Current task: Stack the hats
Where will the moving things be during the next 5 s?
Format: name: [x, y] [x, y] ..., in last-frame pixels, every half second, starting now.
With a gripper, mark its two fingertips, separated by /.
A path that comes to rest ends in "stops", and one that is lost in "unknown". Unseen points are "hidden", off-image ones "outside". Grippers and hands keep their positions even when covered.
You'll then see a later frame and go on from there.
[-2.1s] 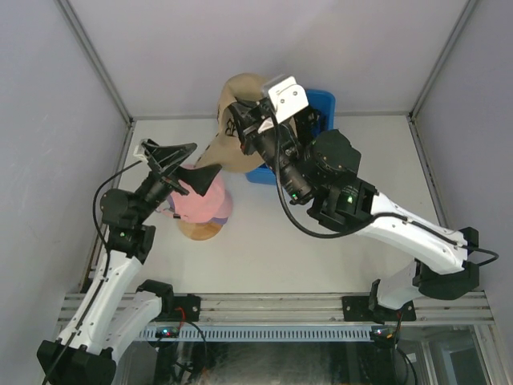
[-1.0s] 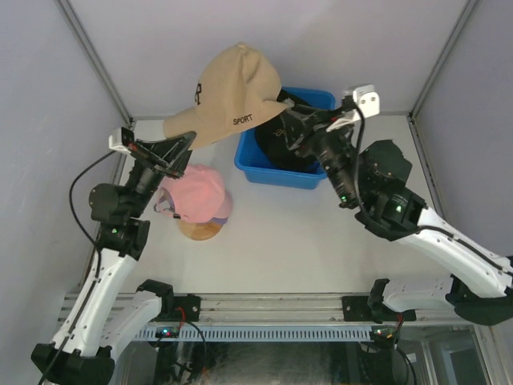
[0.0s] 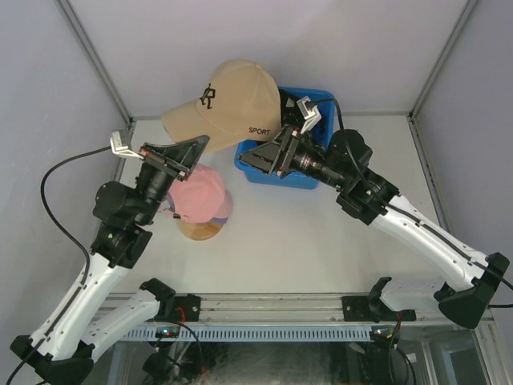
tan baseball cap: [228, 106] [228, 106] [228, 104] [230, 102] [234, 96] [238, 91] [236, 93] [232, 108] [228, 122] [221, 113] [213, 102]
robot's left gripper: [206, 136]/[206, 136] [211, 137]/[211, 137] [207, 136]/[207, 136] [212, 135]/[212, 135] [212, 137]/[212, 137] [186, 146]/[185, 141] [175, 146]/[171, 140] [189, 140]/[172, 133] [192, 138]/[182, 136] [181, 136]/[181, 136] [184, 124]/[184, 124]
robot's right gripper: [239, 155]/[246, 155] [233, 142]/[237, 144] [232, 150]/[237, 152] [230, 142]/[235, 145] [227, 128]/[227, 129] [240, 112]/[240, 113] [245, 113]/[244, 113] [249, 131]/[249, 131] [244, 152]/[244, 152] [243, 138]/[240, 138] [249, 137]/[248, 143]

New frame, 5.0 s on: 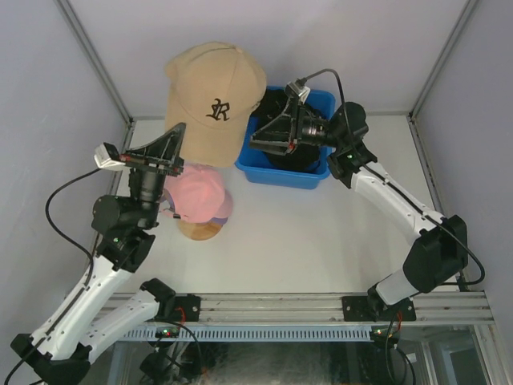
tan baseball cap: [212, 101] [211, 99] [211, 91] [217, 87] [214, 82] [219, 76] [213, 80] [206, 90] [202, 94] [197, 98] [188, 97]
robot's left gripper: [184, 123]/[184, 123] [189, 120]/[189, 120] [193, 114]/[193, 114] [200, 114]/[200, 114] [196, 117]/[196, 117] [167, 135]/[157, 127] [186, 125]/[176, 118] [179, 123]/[166, 120] [178, 132]/[166, 130] [174, 143]/[161, 142] [180, 141]/[166, 138]
robot's right gripper: [249, 138]/[248, 144] [248, 140]/[246, 147] [241, 150]/[240, 157] [240, 142]/[237, 149] [242, 130]/[242, 130] [249, 118]/[249, 119] [245, 127]/[244, 128] [242, 135]/[242, 136] [237, 137]/[236, 138] [234, 137]/[234, 137] [229, 142]/[228, 142]

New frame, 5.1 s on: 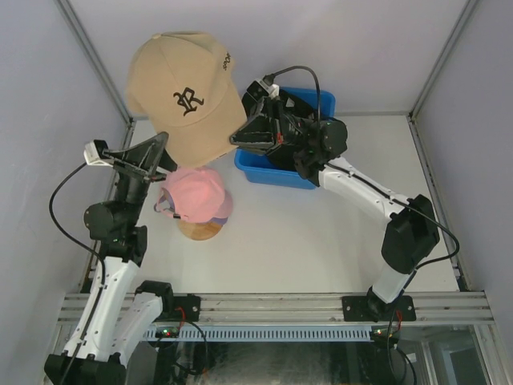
tan baseball cap: [186, 96] [178, 116] [169, 121] [163, 118] [163, 111] [158, 106] [158, 104] [159, 111] [161, 127] [170, 133] [181, 150]
robot's left gripper: [180, 134]/[166, 131] [175, 128]/[158, 130] [168, 126]/[168, 126] [161, 111]/[161, 111] [173, 112]/[173, 111] [168, 107]/[168, 107] [171, 110]/[172, 110] [173, 112]/[174, 112] [144, 148]/[151, 149] [129, 172]/[131, 166] [130, 180]/[126, 171]
robot's right gripper: [227, 142]/[227, 143] [225, 157]/[225, 157] [228, 150]/[227, 151] [236, 135]/[231, 144] [227, 146]/[223, 158] [224, 151]/[222, 165] [215, 134]/[212, 149] [205, 138]/[205, 140] [214, 142]/[213, 143] [218, 147]/[217, 147] [228, 160]/[228, 161]

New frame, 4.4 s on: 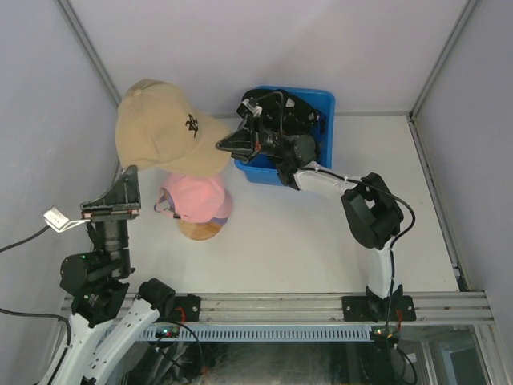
tan baseball cap: [168, 131] [179, 150] [193, 151] [199, 163] [202, 167] [203, 167] [202, 167] [205, 169] [205, 172] [204, 177] [205, 177]
robot's left gripper: [130, 170]/[133, 165] [130, 180]/[127, 171] [135, 181]/[125, 172] [161, 170]/[150, 167] [162, 166]/[147, 168] [170, 168]/[154, 170] [162, 165]/[150, 168] [151, 171]/[151, 171] [154, 178]/[154, 178] [162, 183]/[162, 183] [165, 185]/[165, 185]
robot's right gripper: [217, 146]/[216, 146] [225, 161]/[225, 162] [242, 168]/[242, 169] [250, 175]/[250, 176] [252, 179]/[252, 179] [253, 179]/[252, 179] [252, 179]/[252, 179] [257, 174]/[257, 174] [249, 172]/[248, 173] [243, 167]/[243, 168] [242, 164]/[242, 165]

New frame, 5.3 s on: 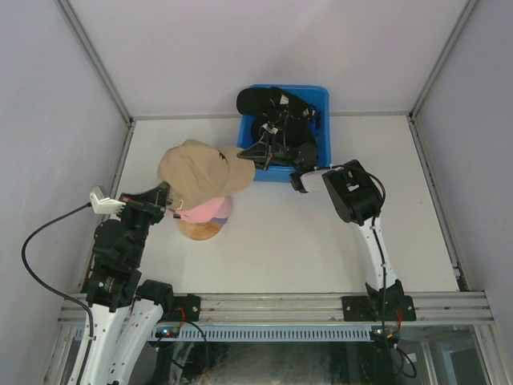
tan baseball cap: [203, 174] [199, 175] [198, 181] [201, 184] [203, 188] stops
blue plastic bin: [283, 134] [283, 135] [283, 135] [283, 135] [284, 136] [285, 137] [285, 142] [285, 144] [285, 144] [289, 144] [306, 144]
black cap with gold logo: [283, 140] [282, 140] [282, 140] [282, 140] [282, 141] [283, 143] [284, 149] [285, 150] [285, 150] [288, 150] [303, 151]
black cap with white tag: [277, 107] [276, 107] [276, 107] [276, 107] [276, 108] [276, 110] [279, 114] [280, 115] [280, 115] [280, 115] [289, 119]
robot's left gripper: [166, 183]/[166, 183] [162, 183]/[162, 183] [162, 183]/[162, 183] [164, 184]/[164, 184] [161, 194]/[161, 194] [159, 193]/[159, 193] [158, 199]/[158, 199] [158, 198]/[158, 198] [160, 197]/[161, 195] [158, 199]/[160, 196] [156, 200]/[159, 197]
robot's right gripper: [239, 155]/[238, 156] [242, 151]/[241, 156] [247, 146]/[247, 153] [249, 155]/[252, 160] [265, 163]/[270, 167] [276, 170]/[283, 172] [291, 178]/[298, 180] [283, 158]/[291, 160] [286, 155]/[294, 156] [313, 155]/[322, 158] [340, 154]/[347, 157]

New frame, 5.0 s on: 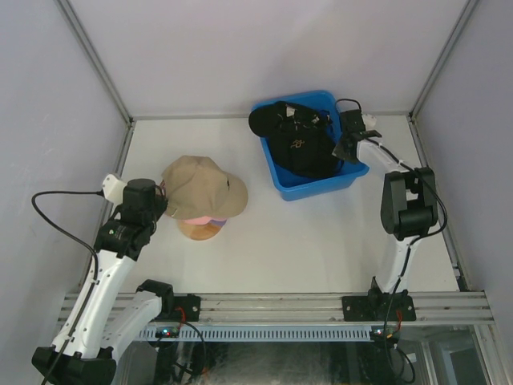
blue plastic bin: [308, 144] [308, 144] [308, 144] [308, 144] [318, 142] [343, 137] [349, 136] stops
black cap with gold logo: [305, 151] [305, 151] [305, 151] [305, 151] [315, 148] [338, 143] [344, 142] stops
black cap with white tag: [289, 120] [289, 120] [289, 120] [291, 119] [301, 116] [326, 110] [332, 109] stops
robot's right gripper: [340, 156]/[348, 160] [311, 137]/[322, 141] [264, 161]/[274, 162] [247, 152]/[257, 153] [257, 139]/[264, 140] [284, 130]/[291, 132] [253, 162]/[264, 164] [252, 188]/[262, 193] [242, 183]/[249, 189] [238, 189]/[245, 195] [237, 192]/[238, 193]

